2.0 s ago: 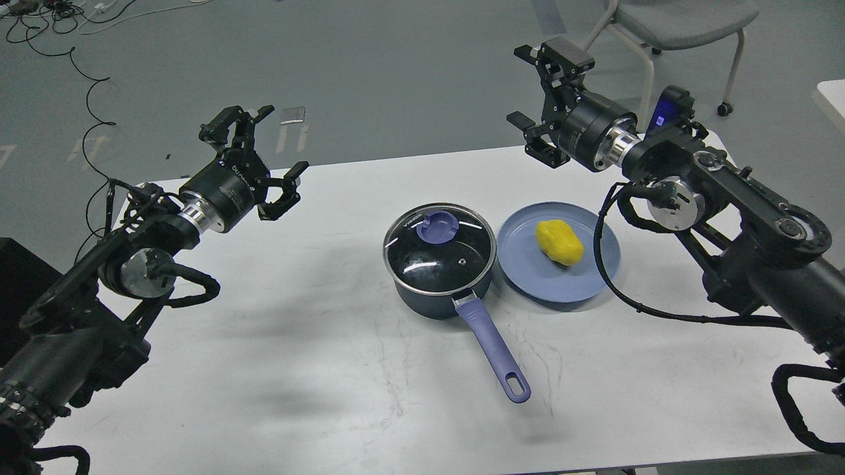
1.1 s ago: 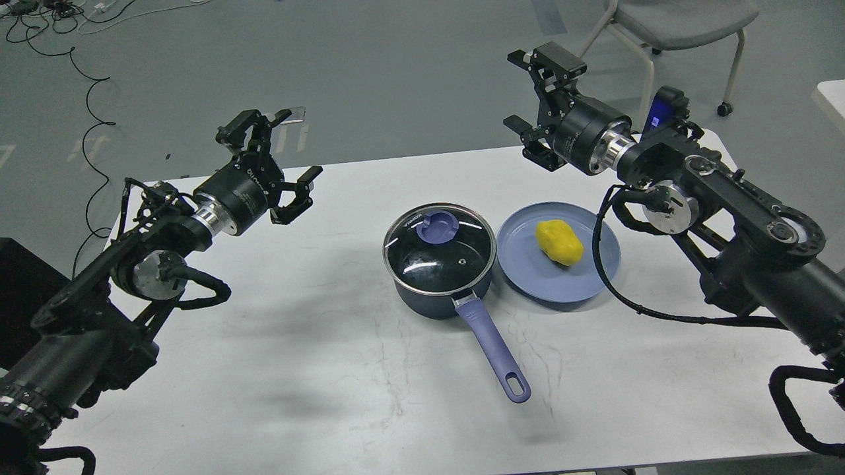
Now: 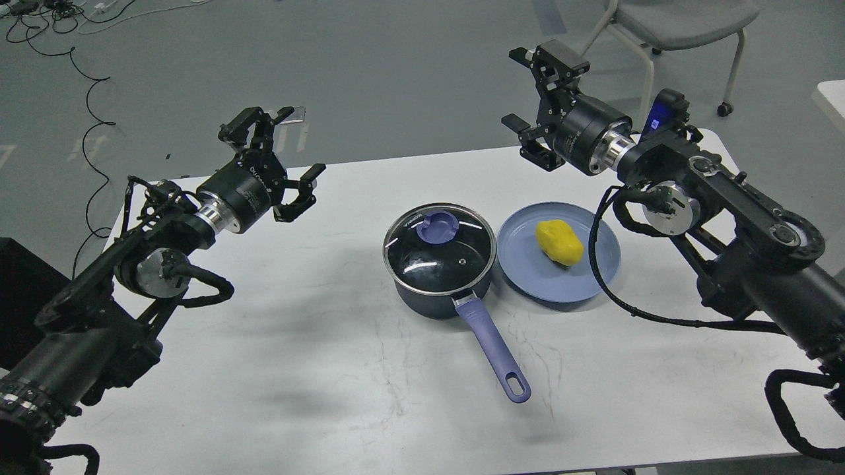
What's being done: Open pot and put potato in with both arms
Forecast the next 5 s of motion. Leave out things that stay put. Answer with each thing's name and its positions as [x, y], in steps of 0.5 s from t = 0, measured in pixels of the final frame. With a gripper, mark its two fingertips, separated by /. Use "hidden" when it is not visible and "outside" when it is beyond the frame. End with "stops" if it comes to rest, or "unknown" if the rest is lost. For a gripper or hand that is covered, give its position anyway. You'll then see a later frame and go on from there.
robot's left gripper: [285, 108]/[317, 159] [266, 89]/[304, 139] [265, 33]/[285, 87] [399, 41]/[362, 47] [491, 172]/[451, 128] [493, 230]/[462, 183] [477, 239]/[446, 195] [470, 247]/[438, 205] [462, 243]/[436, 210] [462, 245]/[436, 212] [453, 241]/[433, 216]
robot's right gripper: [510, 61]/[503, 122] [504, 71]/[498, 130] [544, 56]/[533, 117] [611, 64]/[589, 124] [677, 80]/[647, 137] [688, 79]/[658, 137] stops

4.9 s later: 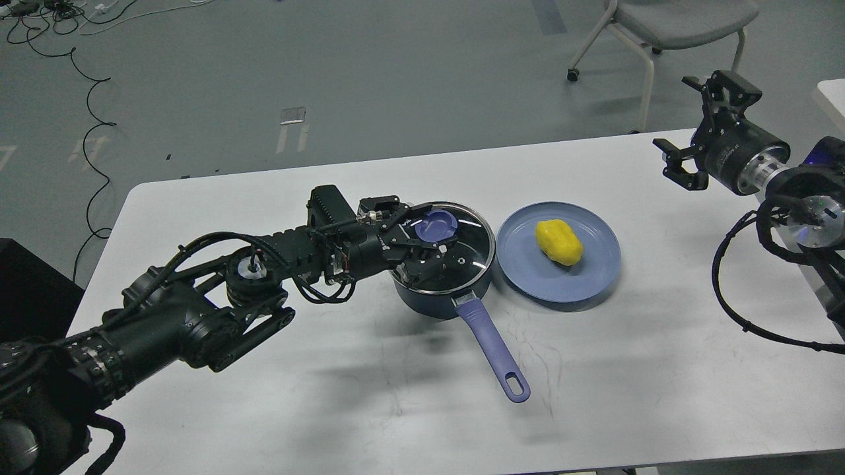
glass lid with blue knob: [440, 245] [434, 243] [409, 205] [319, 239] [279, 279] [281, 294] stops
robot's left gripper: [456, 243]/[435, 216] [446, 240]/[427, 215] [440, 199]/[420, 174] [324, 228]/[302, 207] [290, 273]/[268, 255] [293, 287]/[268, 266] [295, 290]/[259, 264] [216, 27]/[214, 71] [276, 29]/[306, 89] [285, 53]/[312, 110] [282, 57]/[304, 114]
robot's right gripper: [685, 83]/[657, 140] [685, 77]/[656, 135] [684, 75]/[655, 133] [675, 74]/[647, 132] [673, 76]/[646, 134] [672, 76]/[645, 134] [672, 65]/[645, 124] [572, 138]/[606, 160] [549, 231]/[589, 228] [546, 243]/[577, 237] [547, 246]/[562, 242]

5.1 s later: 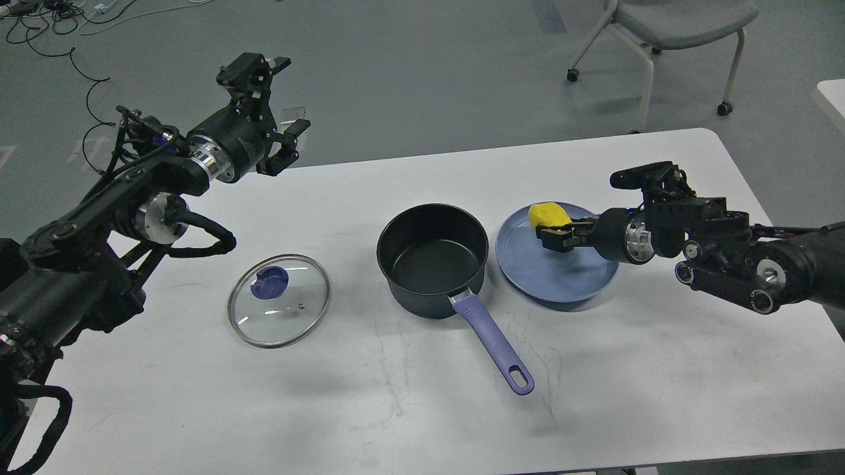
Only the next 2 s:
yellow potato: [552, 223] [446, 203] [428, 265] [443, 263] [451, 265]
robot's left gripper: [280, 58]/[302, 115] [279, 61]/[300, 117] [276, 59]/[297, 116] [253, 49]/[282, 105] [222, 64]/[259, 118]
robot's right gripper: [544, 237]/[560, 233] [432, 217]/[449, 208] [409, 233]/[447, 218] [429, 13]/[443, 71] [532, 1]/[516, 69]

